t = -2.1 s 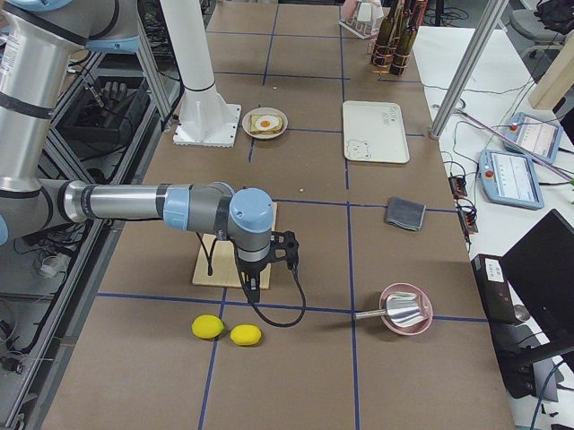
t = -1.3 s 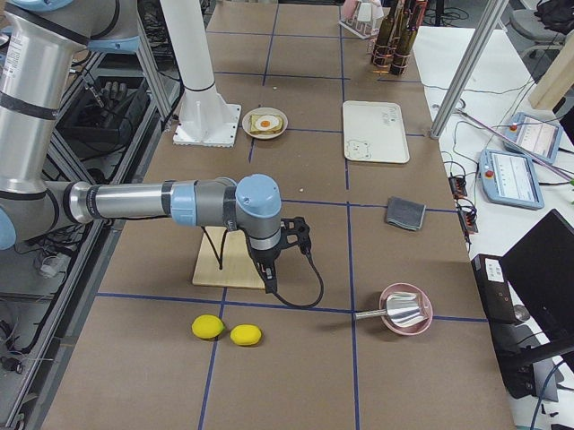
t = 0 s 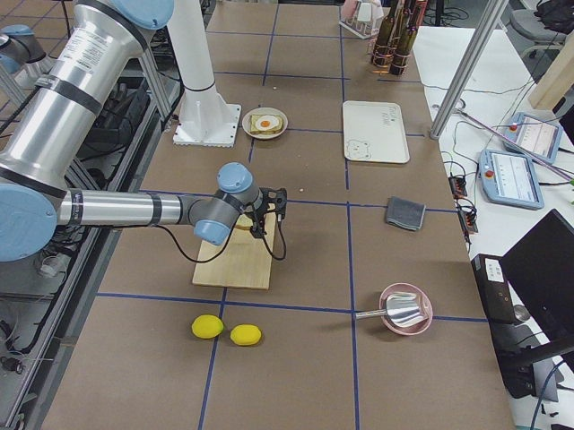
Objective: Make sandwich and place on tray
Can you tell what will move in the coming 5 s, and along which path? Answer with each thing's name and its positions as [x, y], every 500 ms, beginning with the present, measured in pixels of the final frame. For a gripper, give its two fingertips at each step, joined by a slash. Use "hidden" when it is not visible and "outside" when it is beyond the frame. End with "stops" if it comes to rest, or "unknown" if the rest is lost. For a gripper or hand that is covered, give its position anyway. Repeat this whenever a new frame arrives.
plain bread slice: [244, 216] [244, 216] [244, 216] [244, 216] [244, 214] [248, 188] [252, 162] hidden hidden [266, 110] [263, 115]
robot's right gripper: [267, 209]/[265, 233] [256, 212]/[252, 233] [250, 213]/[247, 230] [249, 218]/[247, 228] [247, 223]/[247, 224] [244, 200]/[244, 201] [254, 170]/[254, 171] [270, 141]/[270, 142] [277, 113]/[277, 114] [268, 110]/[268, 111] [265, 115]/[265, 116]

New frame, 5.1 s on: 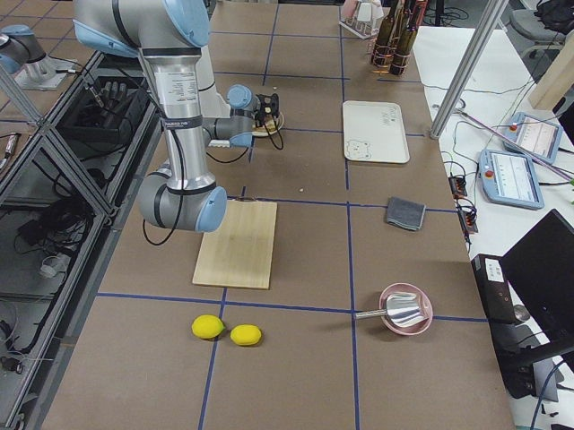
plain bread slice: [263, 116] [263, 116] [263, 116] [263, 116] [263, 116] [263, 116] [263, 116] [263, 116] [263, 116] [263, 116] [276, 115]
round white plate: [262, 122] [262, 122] [262, 122] [262, 122] [262, 122] [262, 122] [262, 122] [262, 122] [262, 122] [262, 122] [275, 120]
bread slice with fried egg: [262, 123] [262, 123] [262, 123] [262, 123] [262, 123] [262, 123] [262, 123] [262, 123] [262, 123] [262, 123] [275, 122]
robot's left gripper: outside outside outside outside [329, 1]/[317, 5] [310, 35]/[301, 37] [281, 70]/[278, 73] [266, 96]/[266, 99] [265, 106]/[265, 109] stops
robot's right gripper: [266, 114]/[266, 117] [280, 114]/[279, 132] [303, 139]/[302, 158] [313, 180]/[316, 199] [302, 224]/[309, 248] [272, 260]/[278, 288] [251, 288]/[251, 320] [249, 292]/[249, 324] stops

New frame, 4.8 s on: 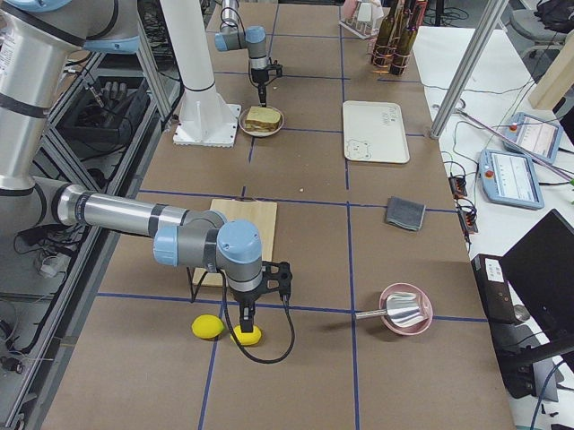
plain bread slice: [263, 116] [293, 114] [323, 112] [352, 109] [372, 117] [379, 121] stops
round white plate: [262, 122] [291, 119] [319, 115] [348, 112] [368, 119] [374, 123] stops
bread slice with fried egg: [262, 123] [291, 120] [319, 118] [348, 115] [367, 121] [372, 125] stops
robot's left gripper: [263, 110]/[263, 111] [264, 107]/[264, 107] [291, 100]/[291, 100] [341, 95]/[341, 96] [369, 106]/[370, 106] [372, 103]/[372, 108] [362, 77]/[358, 85] [335, 32]/[327, 41] outside/[314, 5] outside outside

